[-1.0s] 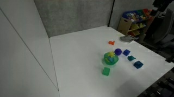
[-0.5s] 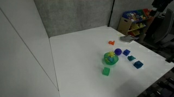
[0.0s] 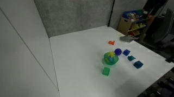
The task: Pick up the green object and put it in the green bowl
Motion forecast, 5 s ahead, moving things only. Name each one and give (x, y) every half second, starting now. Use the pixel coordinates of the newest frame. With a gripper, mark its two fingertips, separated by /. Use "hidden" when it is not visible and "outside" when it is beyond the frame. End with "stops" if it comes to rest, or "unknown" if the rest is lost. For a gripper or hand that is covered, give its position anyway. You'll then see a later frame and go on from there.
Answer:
teal green toy: (131, 58) (131, 58) (131, 58) (131, 58) (131, 58) (131, 58) (131, 58) (131, 58) (131, 58) (130, 56) (127, 50)
gripper: (153, 16)/(144, 19) (147, 21)/(138, 22) (143, 25)/(134, 26) (139, 34)/(131, 34) (138, 43)/(130, 43) (137, 49)/(129, 49) (135, 53)/(128, 54) (136, 57)/(129, 58) (134, 57)/(130, 59) (132, 56)/(129, 56) (129, 49)/(127, 50)

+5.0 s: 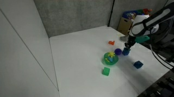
teal green toy: (127, 50) (124, 46) (123, 53) (117, 57) (112, 59) (109, 59) stops
gripper: (129, 49)/(127, 50) (126, 46)/(124, 46) (123, 52)/(122, 53) (119, 57)/(117, 57) (114, 58)/(113, 59) (112, 56)/(109, 57) (114, 47)/(108, 49) (120, 37)/(115, 39) (136, 27)/(130, 30) (159, 16)/(152, 19) (166, 14)/(157, 17)

